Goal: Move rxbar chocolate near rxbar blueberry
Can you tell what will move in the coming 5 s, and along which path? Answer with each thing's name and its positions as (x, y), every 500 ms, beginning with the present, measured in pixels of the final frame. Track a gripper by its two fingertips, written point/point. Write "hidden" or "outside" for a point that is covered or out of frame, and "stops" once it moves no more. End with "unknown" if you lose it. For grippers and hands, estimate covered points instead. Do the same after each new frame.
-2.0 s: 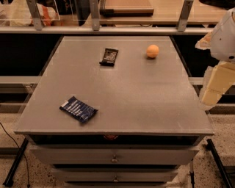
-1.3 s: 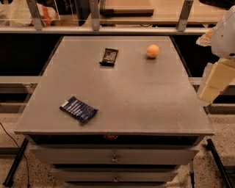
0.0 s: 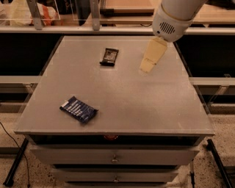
robot gripper: (143, 74)/(159, 30) (133, 72)/(157, 31) (111, 66)/(151, 36) (97, 63)/(142, 40) (96, 62)/(143, 41) (86, 59)/(133, 44) (78, 57)/(124, 47) (77, 57)/(122, 51) (80, 59)/(123, 57) (82, 60)/(124, 58) (83, 58)/(125, 57)

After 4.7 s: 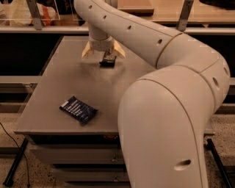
black rxbar chocolate bar: (109, 57) (109, 57) (109, 57) (109, 57) (107, 57) (106, 57) (109, 51) (109, 45) (100, 46) (91, 50) (83, 63)
robot gripper: (83, 59)/(125, 58) (84, 58)/(125, 57) (87, 59)/(123, 59) (92, 60)/(119, 61) (96, 59)/(115, 60) (99, 59)/(113, 59) (102, 53)/(116, 53) (102, 47)/(116, 46) (93, 49)/(106, 44) (85, 53)/(97, 46) (78, 67)/(88, 57)

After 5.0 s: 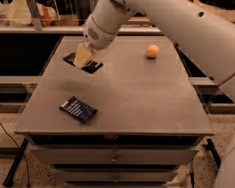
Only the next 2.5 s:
black rxbar chocolate bar: (83, 63) (77, 72) (76, 79) (77, 86) (80, 91) (80, 91)
robot gripper: (78, 67)/(88, 57) (73, 76)/(83, 67) (72, 83)/(82, 73) (71, 87)/(83, 74) (64, 93)/(88, 68) (69, 92)/(94, 66)

